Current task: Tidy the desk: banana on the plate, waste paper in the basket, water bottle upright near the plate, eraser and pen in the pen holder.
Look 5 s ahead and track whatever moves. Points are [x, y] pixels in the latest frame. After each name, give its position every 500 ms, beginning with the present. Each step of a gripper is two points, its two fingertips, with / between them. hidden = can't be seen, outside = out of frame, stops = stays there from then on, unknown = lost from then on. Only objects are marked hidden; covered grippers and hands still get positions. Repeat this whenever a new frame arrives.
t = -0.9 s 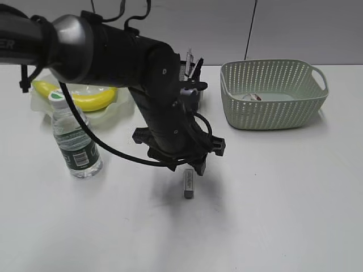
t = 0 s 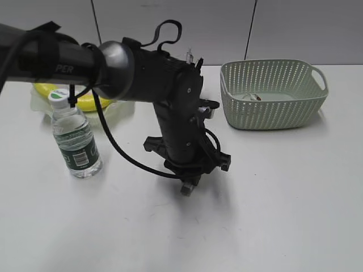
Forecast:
small grey eraser: [189, 184] [192, 98] [183, 40] [185, 63] [182, 78] stops
robot's left gripper: [188, 178]/[195, 180] [190, 93]/[198, 95] [182, 32]/[189, 32] [184, 50]/[191, 50] [180, 51]/[195, 51] [153, 8]/[174, 9] outside outside stops

